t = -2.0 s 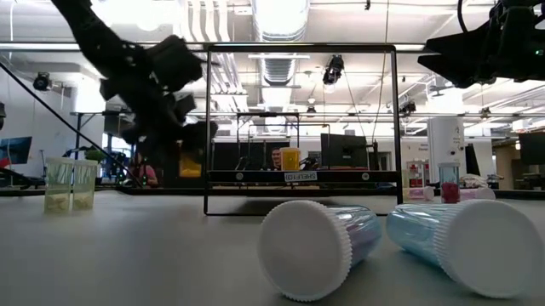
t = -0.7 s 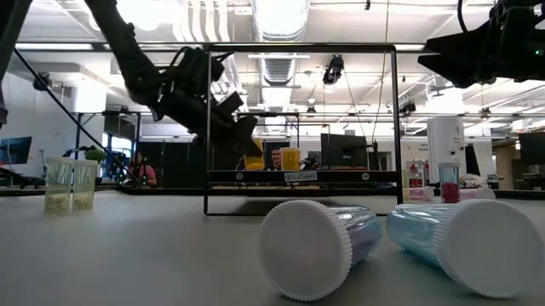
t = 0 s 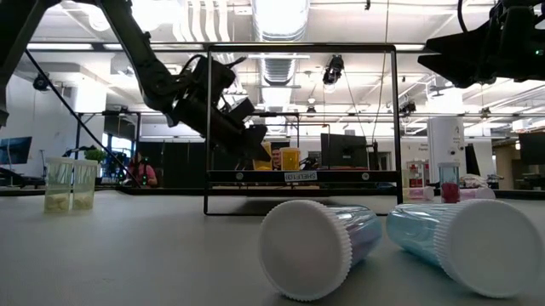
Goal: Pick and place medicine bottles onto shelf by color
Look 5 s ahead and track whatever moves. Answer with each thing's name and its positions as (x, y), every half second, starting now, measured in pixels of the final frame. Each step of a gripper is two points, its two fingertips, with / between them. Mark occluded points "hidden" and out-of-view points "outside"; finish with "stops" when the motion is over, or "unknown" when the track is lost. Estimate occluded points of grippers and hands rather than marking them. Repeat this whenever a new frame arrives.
left gripper: (255, 162)/(272, 161) (254, 163)/(270, 161) (253, 164)/(269, 162) (254, 165)/(271, 164) (257, 166)/(273, 164) (257, 166)/(273, 165) (253, 167)/(273, 166) (245, 165)/(274, 163) (233, 152)/(262, 148) (191, 141)/(219, 137) (132, 150)/(169, 147)

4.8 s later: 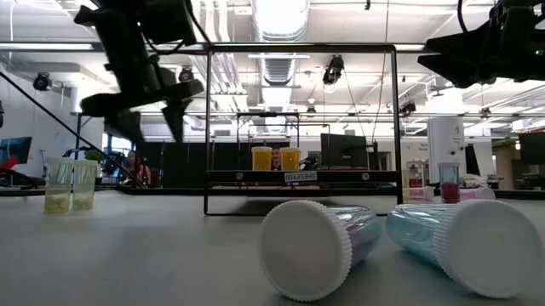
left gripper: (143, 145)/(181, 143) (109, 158)/(146, 156) (110, 159)/(151, 156) (108, 160)/(151, 156) (99, 161)/(144, 158) (90, 160)/(136, 157) (100, 158)/(144, 155) (116, 158)/(153, 156) (98, 162)/(137, 161) (80, 170)/(121, 170) (63, 178)/(106, 179)

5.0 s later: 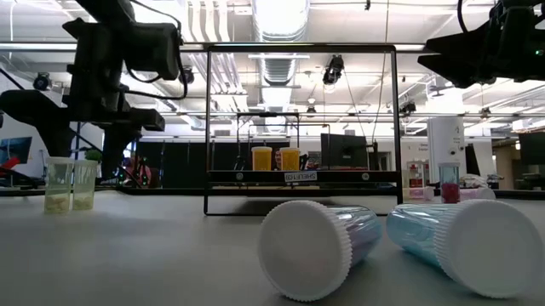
pale yellow medicine bottle: (84, 185) (86, 184) (96, 178) (142, 163) (181, 158) (211, 154) (236, 153) (246, 156) (207, 163) (192, 173) (194, 178)
left gripper: (63, 178)/(106, 179) (71, 178)/(103, 180) (85, 173)/(109, 175) (132, 159)/(153, 160) (173, 153)/(190, 154) (204, 150)/(219, 152) (231, 149)/(244, 151) (240, 151)/(253, 152) (202, 158)/(216, 160) (186, 168)/(201, 170) (187, 173)/(203, 175)

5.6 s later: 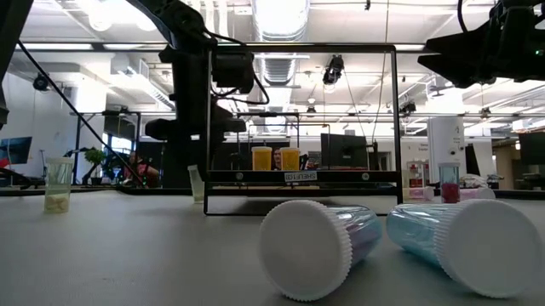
pale yellow medicine bottle: (198, 184) (200, 184) (200, 184) (200, 184) (200, 184) (199, 184) (207, 171) (236, 140) (264, 142) (284, 150) (285, 157)
left gripper: (188, 179)/(205, 181) (178, 180)/(212, 181) (176, 178)/(213, 178) (175, 180)/(209, 175) (181, 184)/(213, 180) (186, 183)/(210, 180) (198, 170)/(217, 167) (232, 140)/(250, 139) (261, 142)/(279, 142) (281, 150)/(298, 151) (282, 156)/(299, 156)

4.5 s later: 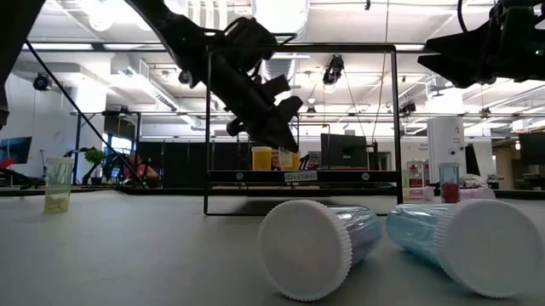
left gripper: (281, 150)/(298, 151) (282, 156)/(299, 156) (282, 156)/(299, 156) (282, 157)/(300, 157) (281, 156)/(301, 156) (282, 158)/(306, 158) (282, 157)/(309, 157) (281, 154)/(309, 153) (283, 144)/(307, 143) (259, 130)/(274, 128) (191, 132)/(210, 132)

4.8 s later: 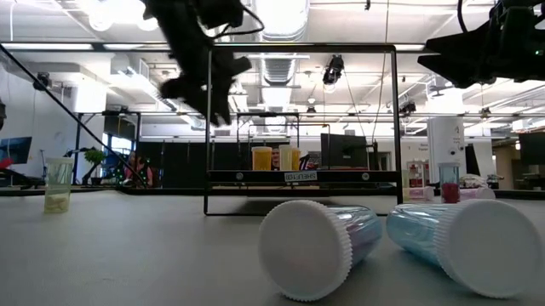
pale yellow medicine bottle: (58, 185) (58, 185) (58, 185) (58, 185) (58, 185) (78, 182) (127, 172) (176, 163) (219, 156) (245, 153) (254, 154)
left gripper: (216, 126)/(230, 124) (153, 142)/(180, 143) (89, 158)/(130, 161) (49, 172)/(96, 175) (44, 180)/(84, 181) (62, 180)/(95, 180) (114, 170)/(141, 171) (166, 159)/(186, 161) (211, 152)/(227, 154) (239, 150)/(253, 152) (246, 151)/(260, 153)

